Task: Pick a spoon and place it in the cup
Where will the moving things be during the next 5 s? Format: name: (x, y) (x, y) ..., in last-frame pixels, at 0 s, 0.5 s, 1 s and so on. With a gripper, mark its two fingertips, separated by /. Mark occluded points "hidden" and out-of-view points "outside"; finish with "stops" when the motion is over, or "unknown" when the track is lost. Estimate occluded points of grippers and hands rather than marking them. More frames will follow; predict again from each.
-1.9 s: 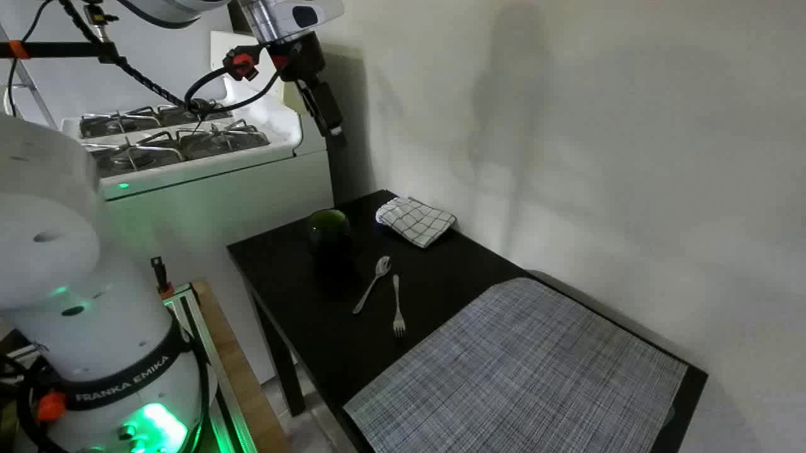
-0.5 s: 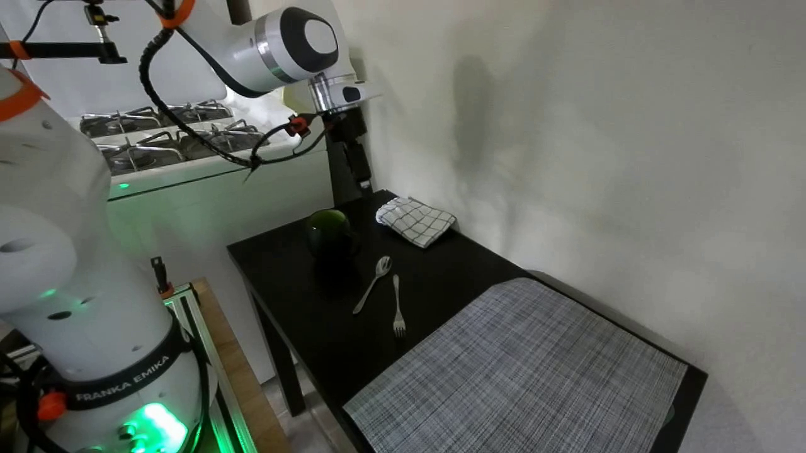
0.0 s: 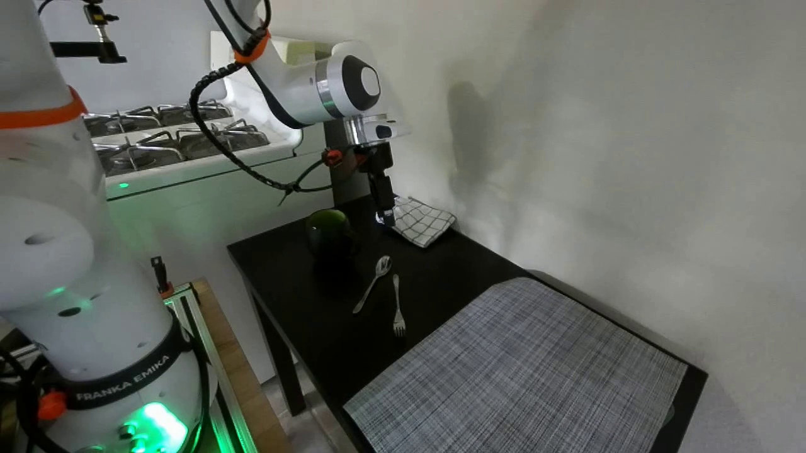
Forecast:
metal spoon: (373, 283) (373, 283) (373, 283) (373, 283) (371, 283) (370, 277) (375, 260) (380, 234) (374, 205) (365, 179) (359, 171)
gripper: (392, 226)/(384, 217) (394, 247)/(386, 237) (391, 260)/(386, 250) (389, 269)/(386, 260) (387, 268)/(386, 265) (390, 264)/(390, 263) (400, 243)/(399, 242) (401, 209)/(401, 208) (389, 181)/(389, 179) (380, 148)/(380, 146) (372, 136)/(371, 134)

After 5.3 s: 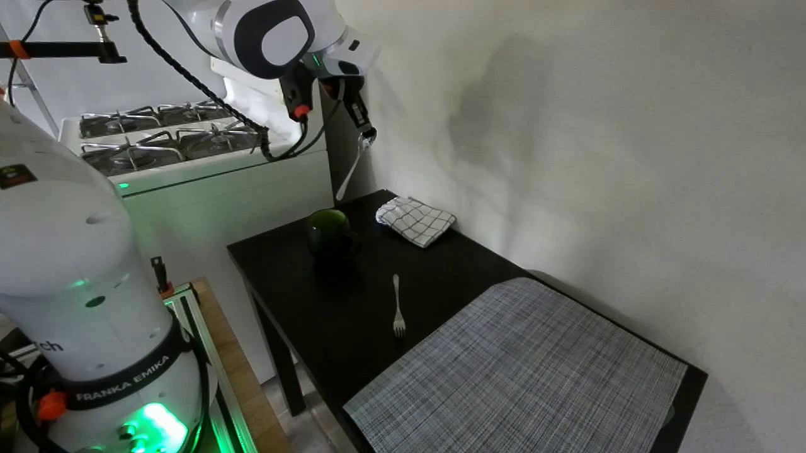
metal spoon: (355, 165) (349, 166) (347, 177) (344, 187) (343, 196) (339, 206) (335, 215) stops
gripper: (370, 136)/(370, 134) (363, 138)/(362, 136) (361, 149)/(360, 147) (360, 160)/(359, 158) (355, 172)/(354, 171) (356, 182)/(355, 181) (350, 190)/(349, 189) (347, 195)/(344, 190) (346, 198)/(336, 181) (337, 199)/(322, 179) (334, 186)/(316, 169)

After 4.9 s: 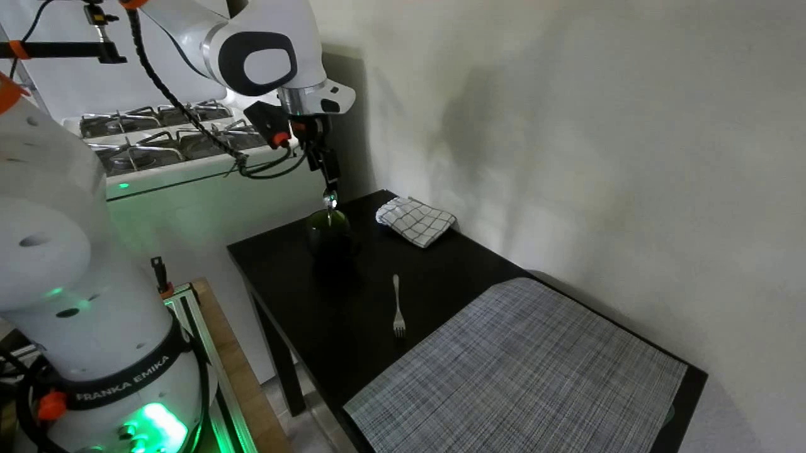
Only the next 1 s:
gripper: (334, 190)/(317, 172) (337, 176)/(317, 161) (334, 172)/(314, 159)

